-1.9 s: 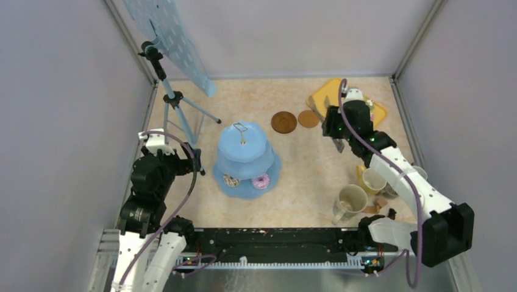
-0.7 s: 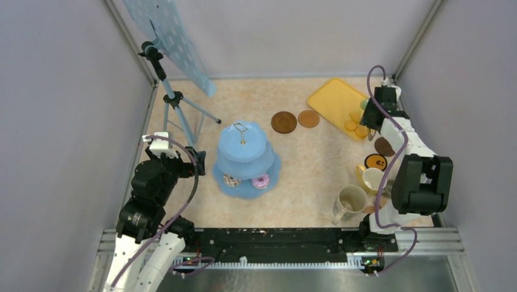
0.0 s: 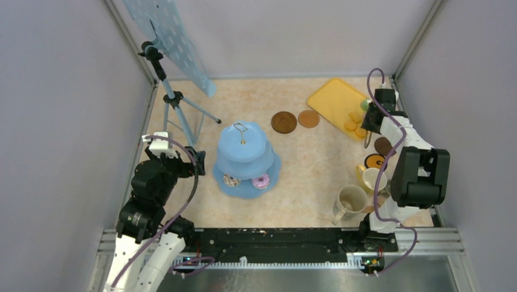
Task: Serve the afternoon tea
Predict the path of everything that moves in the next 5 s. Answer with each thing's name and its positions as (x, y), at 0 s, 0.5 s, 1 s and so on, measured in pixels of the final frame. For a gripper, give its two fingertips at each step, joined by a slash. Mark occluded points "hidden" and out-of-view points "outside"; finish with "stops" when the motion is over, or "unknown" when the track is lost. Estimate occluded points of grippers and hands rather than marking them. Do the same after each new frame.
metal tongs: (368, 128) (369, 115) (360, 118) (358, 118) (357, 119) (359, 119) (356, 118) (332, 133) (303, 184) (272, 182) (256, 172)
pink cupcake: hidden (364, 105) (352, 114) (351, 114) (352, 114) (354, 113) (351, 109) (320, 121) (276, 175) (244, 175) (230, 165)
robot's right gripper: (367, 127)/(372, 129) (367, 117)/(372, 118) (358, 120)/(362, 121) (355, 121)/(363, 124) (355, 123)/(364, 126) (352, 124)/(362, 127) (359, 120)/(365, 122) (315, 143)/(322, 142) (305, 190)/(310, 187) (274, 185)/(278, 181) (255, 174)/(262, 169)

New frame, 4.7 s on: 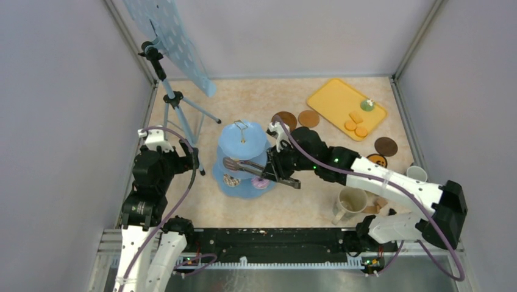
metal tongs: (258, 172) (253, 172) (283, 158) (320, 141) (356, 123) (366, 113) (364, 115) (361, 112) (344, 118) (319, 150) (298, 173)
green cupcake: (367, 105) (367, 105) hidden hidden hidden hidden hidden (361, 102) (335, 109) (297, 144) (269, 170)
robot's right gripper: (262, 175)/(266, 171) (255, 175)/(263, 168) (272, 177)/(280, 169) (312, 171)/(323, 166) (351, 123)/(363, 125) (365, 108)/(377, 113) (360, 111)/(371, 115) (359, 113)/(366, 116) (351, 113)/(357, 115) (318, 156)/(322, 154) (299, 181)/(302, 178)

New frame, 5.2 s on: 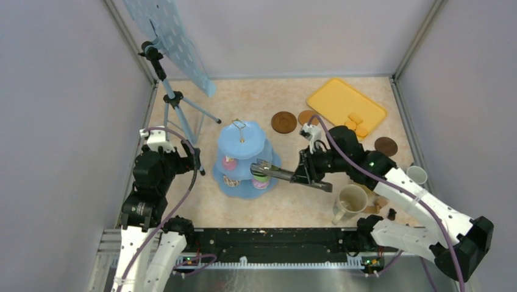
metal tongs: (288, 175) (284, 172) (284, 169) (306, 165) (345, 138) (352, 127) (353, 128) (353, 130) (352, 134) stops
robot's right gripper: (291, 179)/(294, 176) (280, 174)/(286, 170) (283, 175)/(292, 168) (305, 171)/(314, 166) (350, 135)/(361, 137) (348, 128)/(359, 131) (348, 130)/(359, 132) (348, 131)/(360, 133) (349, 137)/(358, 139) stops

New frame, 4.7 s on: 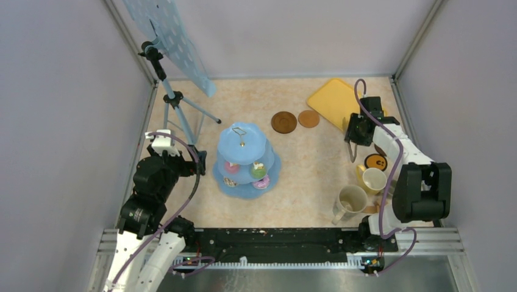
metal tongs: (351, 139) (344, 132) (292, 130) (276, 139) (275, 139) (334, 104) (363, 123) (362, 126) (360, 127) (361, 127) (355, 122)
round orange biscuit: (349, 125) (337, 118) (271, 111) (250, 122) (247, 133) stops
rectangular orange biscuit: hidden hidden hidden hidden (355, 118) hidden (355, 118) (355, 118) (356, 118) (357, 117) (350, 108)
robot's right gripper: (348, 140)/(356, 142) (350, 129)/(357, 131) (293, 131)/(298, 129) (279, 144)/(283, 141) (276, 145)/(284, 140) (325, 107)/(336, 107) (361, 124)/(371, 128) (359, 127)/(368, 130) (358, 130)/(368, 133) (359, 134)/(366, 135) (362, 121)/(367, 123)

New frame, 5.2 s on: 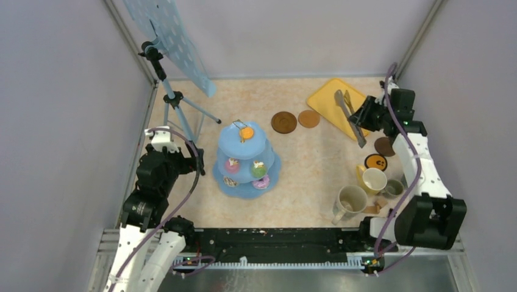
metal tongs: (350, 116) (289, 144) (267, 160) (265, 157) (265, 149) (304, 118) (350, 116) (364, 131) (364, 132) (364, 135) (363, 140)
rectangular orange biscuit: (343, 99) (261, 124) (233, 146) (236, 148) stops
robot's right gripper: (349, 119)/(354, 120) (292, 156)/(296, 152) (269, 164)/(272, 160) (268, 164)/(273, 158) (265, 157)/(271, 150) (295, 132)/(302, 124) (358, 114)/(366, 115) (359, 133)/(368, 136) (363, 133)/(373, 137) (362, 133)/(372, 137) (360, 139)/(370, 143)

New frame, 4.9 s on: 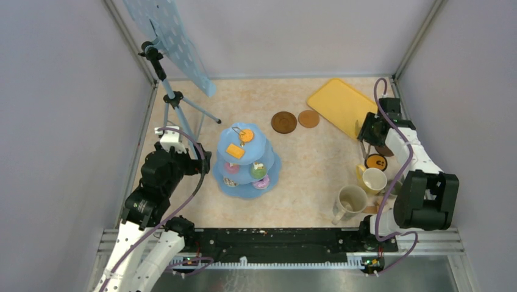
metal tongs: (364, 140) (362, 143) (361, 142) (354, 132) (328, 125) (299, 149) (288, 158) (288, 154) (303, 143) (353, 114) (344, 117)
round orange biscuit: (361, 131) (359, 131) (358, 131) (347, 119) (311, 108) (269, 133) (257, 146) (253, 148) stops
robot's left gripper: (185, 151)/(210, 152) (185, 151)/(210, 152) (185, 151)/(210, 152) (183, 151)/(208, 151) (174, 152)/(199, 148) (172, 153)/(196, 148) (172, 153)/(196, 148) (172, 153)/(196, 148) (172, 153)/(197, 148) (174, 152)/(198, 149) (178, 152)/(202, 150)
robot's right gripper: (360, 139)/(370, 143) (359, 142)/(368, 146) (359, 143)/(366, 146) (358, 133)/(364, 135) (315, 127)/(320, 126) (301, 156)/(305, 153) (287, 163)/(291, 160) (287, 160)/(294, 155) (301, 150)/(310, 145) (349, 114)/(359, 115) (341, 119)/(350, 120)

